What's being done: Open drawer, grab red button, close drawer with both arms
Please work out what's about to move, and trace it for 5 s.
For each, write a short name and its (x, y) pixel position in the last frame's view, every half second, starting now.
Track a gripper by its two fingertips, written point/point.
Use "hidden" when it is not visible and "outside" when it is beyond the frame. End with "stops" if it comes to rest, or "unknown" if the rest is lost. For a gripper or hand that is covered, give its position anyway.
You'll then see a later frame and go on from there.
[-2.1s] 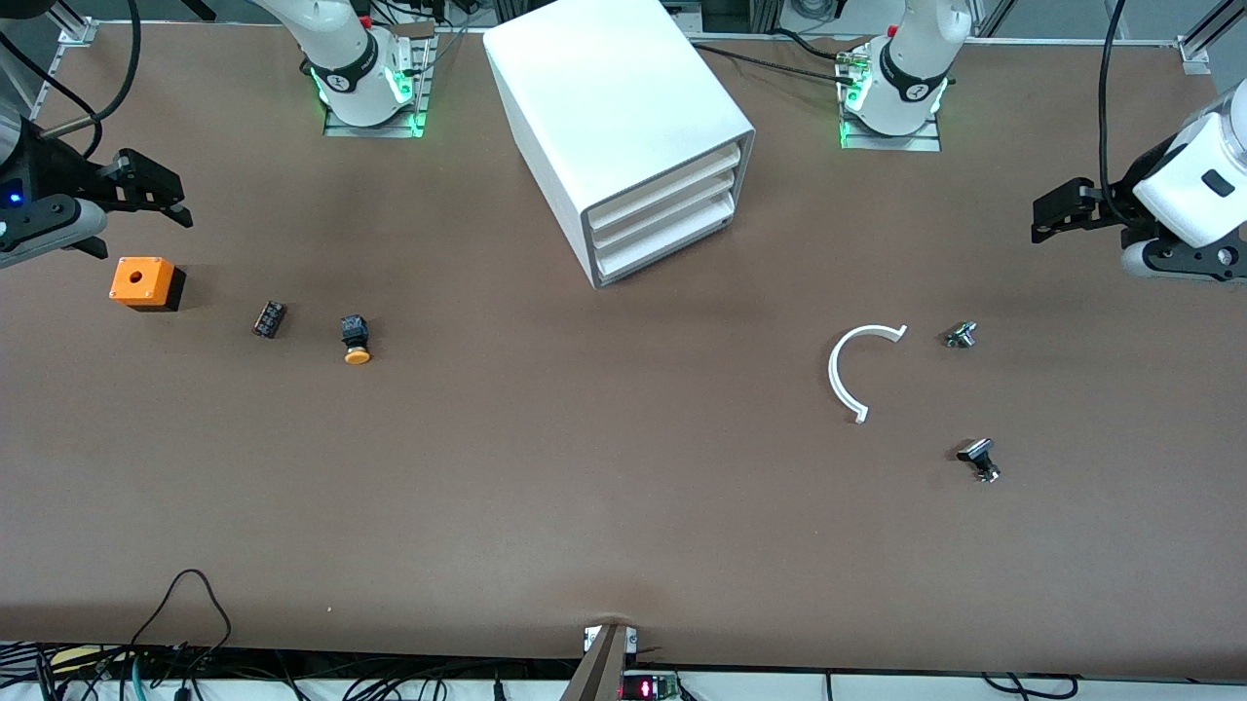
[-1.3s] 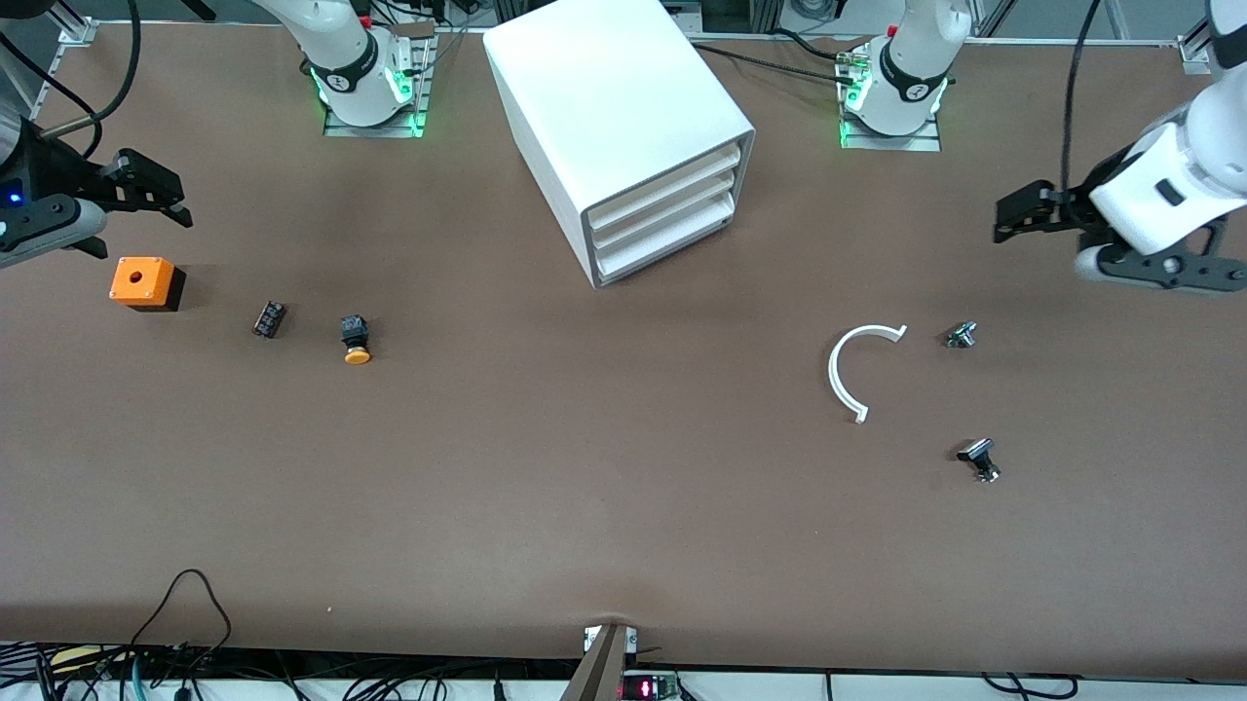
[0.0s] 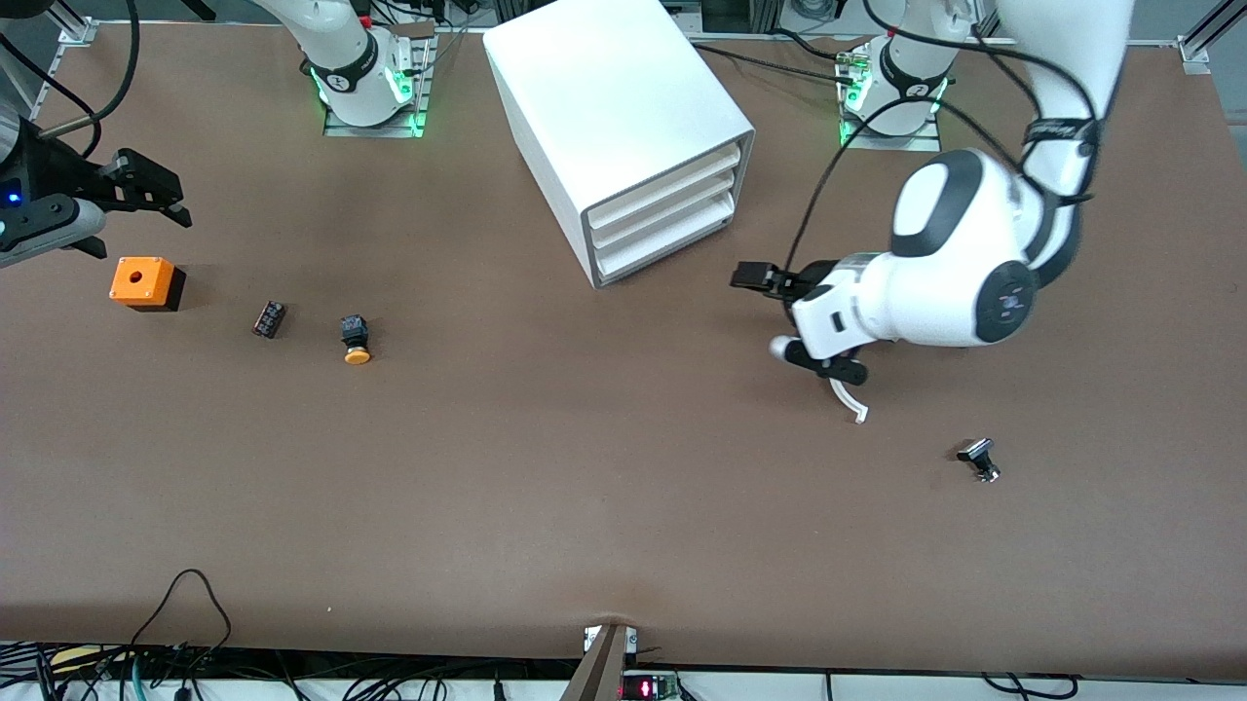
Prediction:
white drawer: (639, 177) (639, 177) (639, 177) (639, 177) (639, 177) (639, 177) (639, 177) (645, 185) (656, 198) (666, 212) (673, 221)
robot's left gripper: (730, 279)/(779, 299) (691, 270)/(737, 286) (664, 243)/(707, 259) (655, 229)/(696, 246) (645, 219)/(684, 234) (642, 215)/(674, 227) (643, 216)/(660, 222) (647, 220)/(662, 226) (659, 237)/(675, 242) (680, 264)/(696, 268) (686, 270)/(701, 274)

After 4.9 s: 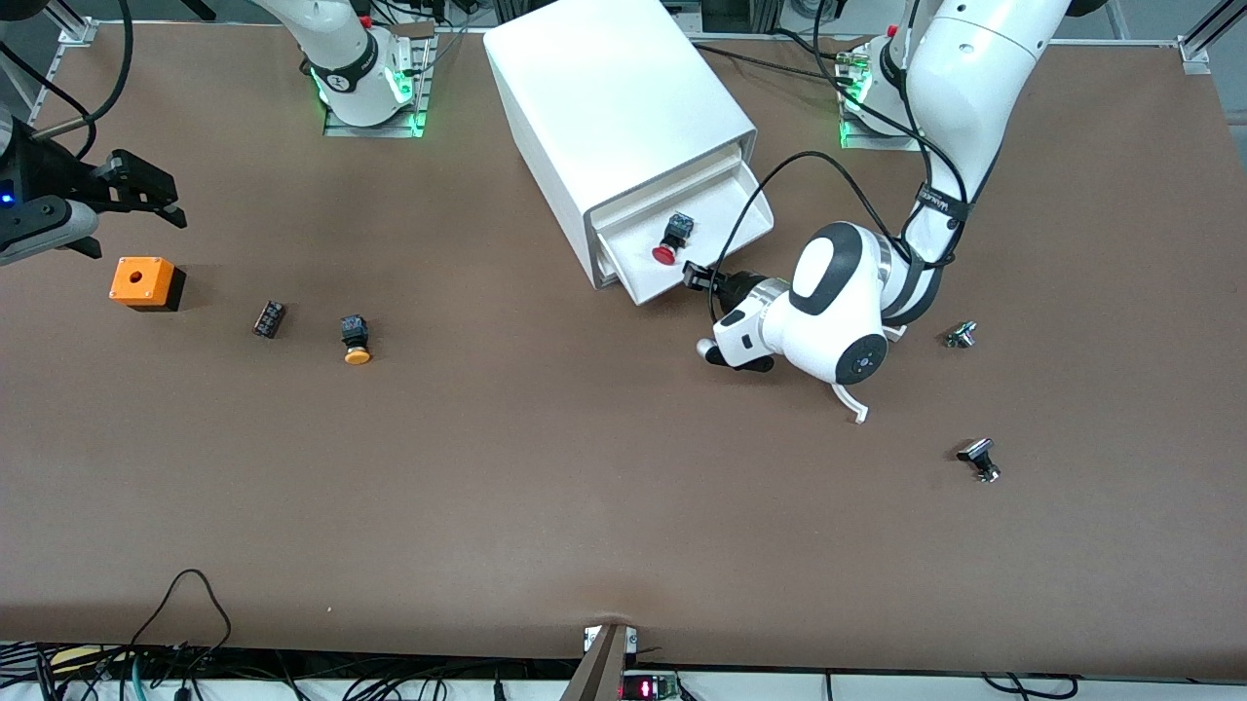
white drawer: (670, 218) (682, 234) stops
red push button: (672, 240) (686, 257) (686, 259) stops
robot's left gripper: (684, 268)/(699, 272) (697, 289)/(712, 292) (696, 290)/(713, 293) (705, 330)/(749, 329) (775, 369)/(825, 360) (855, 375)/(910, 365) (866, 378)/(923, 368) (870, 379)/(928, 369) stops
robot's right gripper: (102, 250)/(180, 222) (102, 250)/(179, 223) (107, 256)/(184, 229) (123, 278)/(198, 251) (153, 299)/(222, 273) (202, 302)/(266, 272) (305, 282)/(369, 263) (454, 266)/(520, 266) (595, 247)/(657, 262) (660, 248)/(714, 268) (662, 251)/(711, 274)

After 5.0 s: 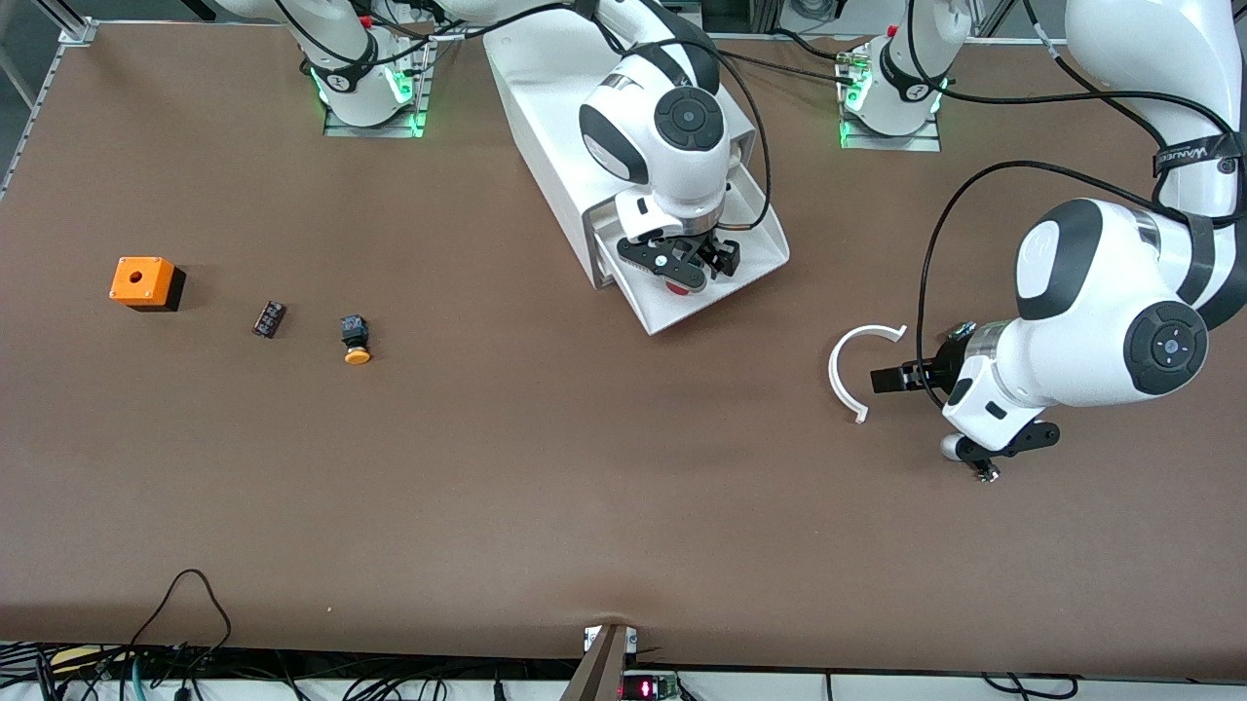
white drawer: (686, 241) (686, 241) (686, 241) (686, 241) (686, 241) (686, 241) (686, 241) (682, 237) (672, 223) (655, 200) (644, 183)
red push button: (688, 269) (685, 269) (669, 276) (595, 301) (452, 344) (328, 382) (283, 397) (286, 403) (295, 406) stops
robot's left gripper: (874, 380)/(933, 370) (874, 380)/(933, 370) (874, 380)/(933, 370) (857, 389)/(915, 375) (803, 386)/(858, 365) (745, 372)/(796, 348) (709, 348)/(757, 323) (687, 326)/(735, 302) (671, 305)/(718, 282) (654, 280)/(700, 258) (639, 262)/(686, 239)
robot's right gripper: (662, 251)/(712, 274) (670, 256)/(704, 272) (673, 267)/(695, 276) (587, 283)/(615, 287) (427, 324)/(455, 321) (311, 372)/(337, 367) (254, 388)/(277, 381) (276, 400)/(298, 394) (276, 404)/(308, 396) (251, 396)/(305, 378) (181, 329)/(244, 306)

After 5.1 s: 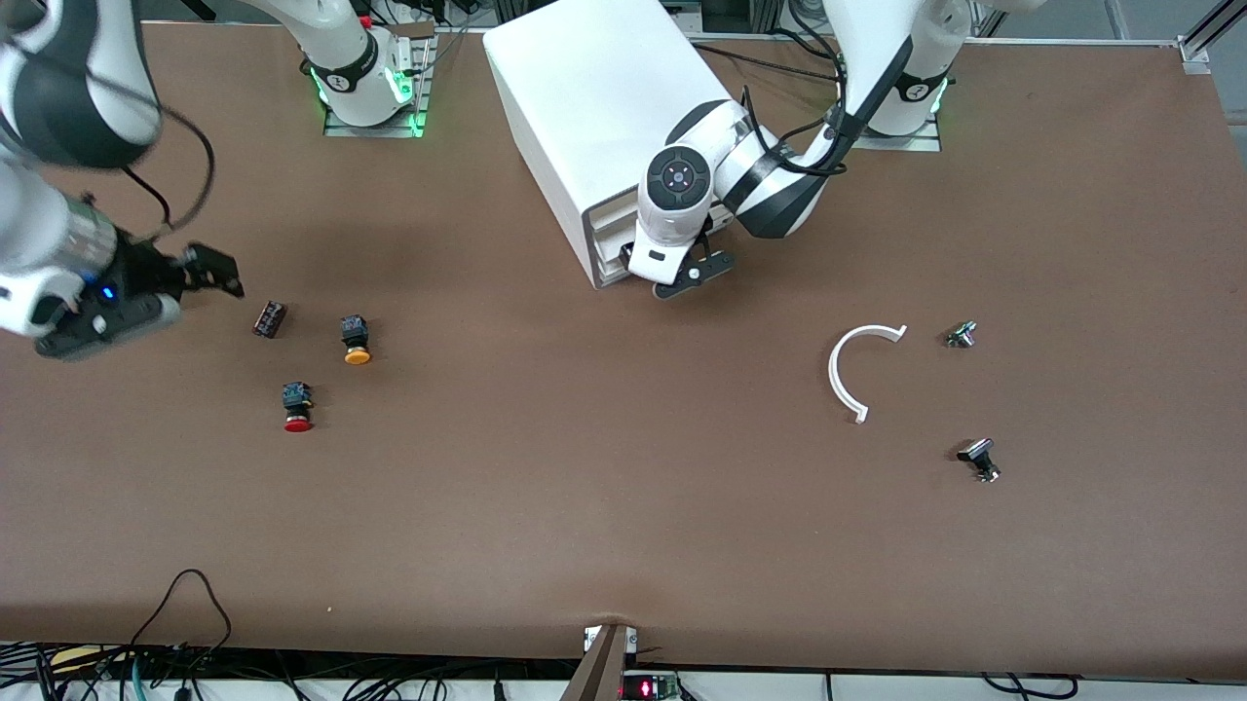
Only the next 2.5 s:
robot's left gripper: (639, 261)/(685, 238) (632, 250)/(678, 228) (645, 268)/(691, 243) (733, 333)/(777, 298) (816, 348)/(862, 308) (929, 330)/(989, 298)
robot's right gripper: (173, 319)/(238, 295) (148, 261)/(218, 231) (112, 249)/(187, 219) (108, 249)/(184, 219) (97, 248)/(174, 219) (90, 249)/(167, 221)

